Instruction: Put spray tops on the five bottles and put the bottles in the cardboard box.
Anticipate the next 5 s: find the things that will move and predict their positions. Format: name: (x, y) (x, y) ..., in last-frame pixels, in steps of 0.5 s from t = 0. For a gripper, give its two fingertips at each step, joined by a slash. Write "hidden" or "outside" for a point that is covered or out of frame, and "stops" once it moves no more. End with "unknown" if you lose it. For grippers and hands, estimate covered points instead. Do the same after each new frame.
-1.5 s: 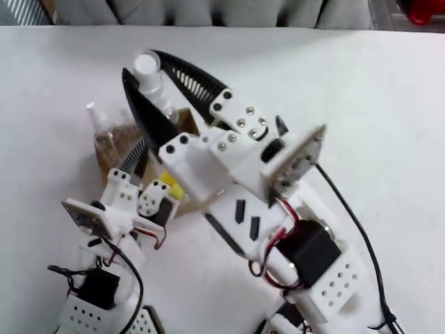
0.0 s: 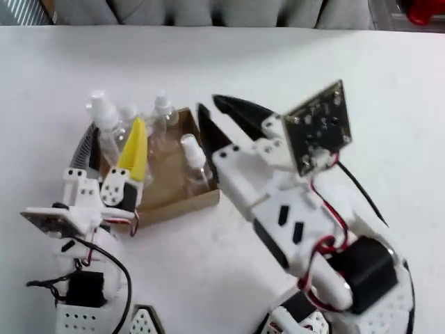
clear spray bottle: (118, 141) (113, 142) (112, 144) (112, 149) (122, 153) (130, 157) (123, 160) (124, 164) (130, 169) (135, 173) (136, 179)
left gripper: (95, 122)/(138, 117) (91, 125)/(132, 120) (89, 126)/(131, 120) (86, 129)/(131, 121) (93, 135)/(142, 128) (99, 140)/(150, 135) (95, 144)/(144, 136) (100, 147)/(145, 141) (111, 152)/(151, 148) (122, 157)/(156, 154) (123, 165)/(158, 162)
right gripper: (199, 103)/(213, 95) (222, 162)/(234, 156) (193, 193)/(203, 187) (144, 207)/(152, 200) (136, 209)/(144, 201) (132, 211)/(139, 203) (143, 215)/(149, 210) (153, 216)/(158, 211) (161, 214)/(167, 210) (170, 212)/(175, 208) (170, 212)/(175, 208)

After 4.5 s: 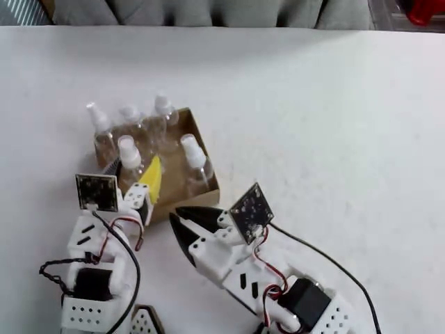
clear spray bottle: (135, 173) (136, 179) (136, 185) (141, 185) (145, 186) stops
left gripper: (122, 157)/(156, 154) (123, 165)/(158, 162) (123, 171)/(158, 168) (126, 174)/(163, 174) (131, 175)/(170, 179) (131, 175)/(170, 180) (112, 192)/(147, 192) (93, 208)/(124, 205) (85, 221)/(109, 216) (94, 224)/(109, 224) (101, 224)/(115, 225)
right gripper: (170, 212)/(175, 208) (170, 212)/(175, 208) (170, 213)/(175, 208) (170, 214)/(176, 209) (170, 214)/(177, 209) (170, 214)/(177, 209) (204, 205)/(211, 202) (238, 197)/(245, 196) (260, 202)/(267, 202) (262, 219)/(270, 218) (262, 221)/(270, 220)

